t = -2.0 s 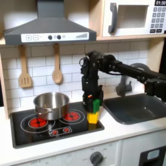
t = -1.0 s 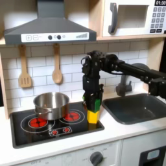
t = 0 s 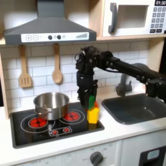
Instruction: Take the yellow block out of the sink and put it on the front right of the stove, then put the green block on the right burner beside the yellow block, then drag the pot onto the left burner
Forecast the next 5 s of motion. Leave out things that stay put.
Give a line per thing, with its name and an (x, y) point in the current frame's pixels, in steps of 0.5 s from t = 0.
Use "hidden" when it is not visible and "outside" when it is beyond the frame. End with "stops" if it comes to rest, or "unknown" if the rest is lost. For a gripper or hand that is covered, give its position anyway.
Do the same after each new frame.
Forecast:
green block: (88, 101) (81, 105) (76, 109) (75, 116) (76, 122) stops
gripper: (88, 102) (81, 105) (76, 110) (75, 117) (76, 123) (79, 124) (78, 117) (76, 113) (77, 112) (75, 102) (65, 98)

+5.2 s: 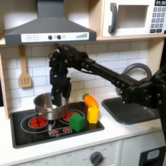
steel pot: (51, 106) (51, 106) (51, 106) (53, 106) (54, 106) (55, 106) (57, 104) (57, 104) (57, 104) (54, 103) (51, 101)
gripper: (61, 99) (58, 99) (56, 102) (50, 103) (49, 103) (50, 104) (54, 101) (54, 98) (47, 103) (41, 105) (41, 107)

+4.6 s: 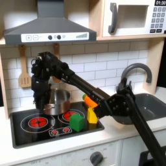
steel pot: (53, 102) (51, 101) (51, 103) (50, 105) (49, 107) (48, 110) (46, 111) (44, 112) (41, 113) (40, 115) (39, 115)
gripper: (41, 105) (41, 107) (42, 105) (39, 106) (37, 110) (38, 115) (38, 115) (31, 117) (31, 118) (32, 119) (30, 116)

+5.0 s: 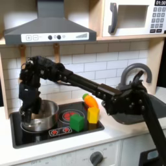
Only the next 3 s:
gripper: (30, 116) (30, 109) (42, 105) (53, 103) (61, 106) (70, 112) (75, 111)

